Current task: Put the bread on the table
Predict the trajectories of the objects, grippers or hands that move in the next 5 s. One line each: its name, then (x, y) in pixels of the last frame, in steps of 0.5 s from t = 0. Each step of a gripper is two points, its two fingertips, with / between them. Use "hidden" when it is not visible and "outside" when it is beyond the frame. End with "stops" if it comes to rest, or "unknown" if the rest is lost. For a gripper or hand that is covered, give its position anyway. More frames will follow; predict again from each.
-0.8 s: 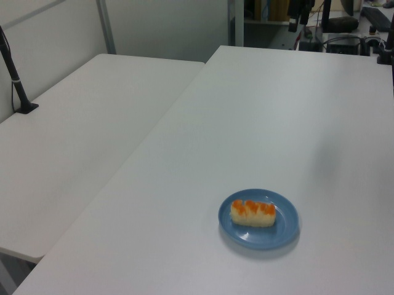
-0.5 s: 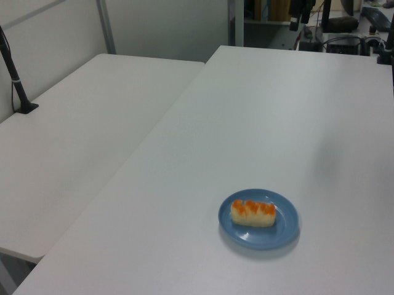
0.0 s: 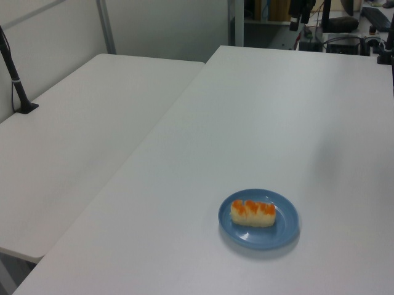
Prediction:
bread roll with orange top: (253, 213) (253, 213) (253, 213) (253, 213) (253, 213) (253, 213) (248, 200) (239, 155) (246, 138) (250, 138) (251, 138)
gripper: (304, 24)/(294, 31) (297, 34)/(289, 43) (285, 81)/(280, 93) (271, 137)/(268, 155) (266, 182)/(263, 205) (261, 199)/(256, 222) (256, 207)/(254, 215) (244, 149)/(241, 155) (253, 128)/(250, 133) (256, 135)/(254, 141) (265, 93)/(256, 108)

